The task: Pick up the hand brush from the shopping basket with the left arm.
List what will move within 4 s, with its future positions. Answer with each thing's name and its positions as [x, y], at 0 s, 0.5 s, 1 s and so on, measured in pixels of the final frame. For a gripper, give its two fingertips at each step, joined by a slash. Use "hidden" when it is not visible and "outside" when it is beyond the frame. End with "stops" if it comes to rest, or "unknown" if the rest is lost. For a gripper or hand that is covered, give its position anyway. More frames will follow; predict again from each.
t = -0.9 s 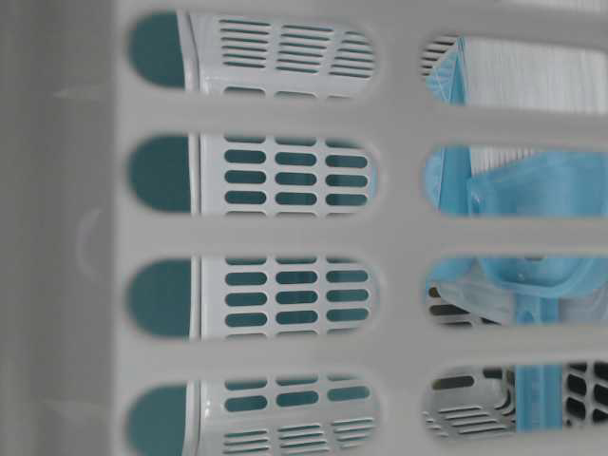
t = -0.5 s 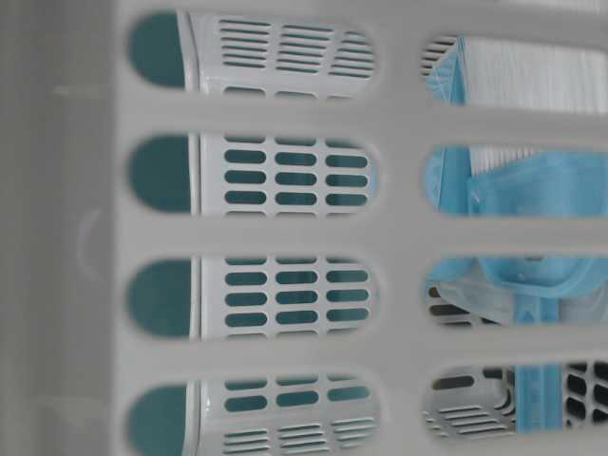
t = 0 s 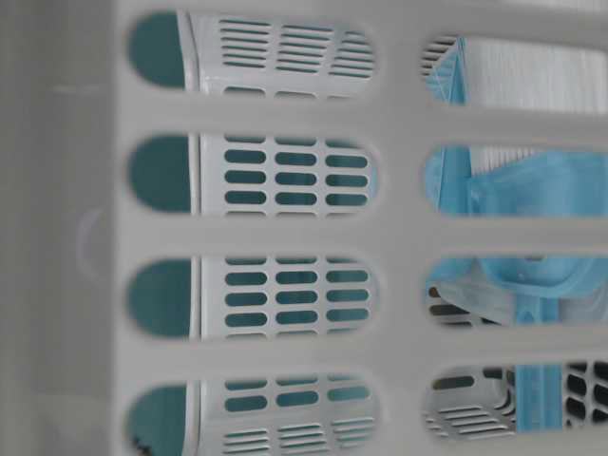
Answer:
black robot gripper: outside [227, 386]/[220, 408] [417, 360]/[430, 399] [600, 390]/[591, 440] [604, 371]/[598, 442] [597, 382]/[594, 423] outside outside outside

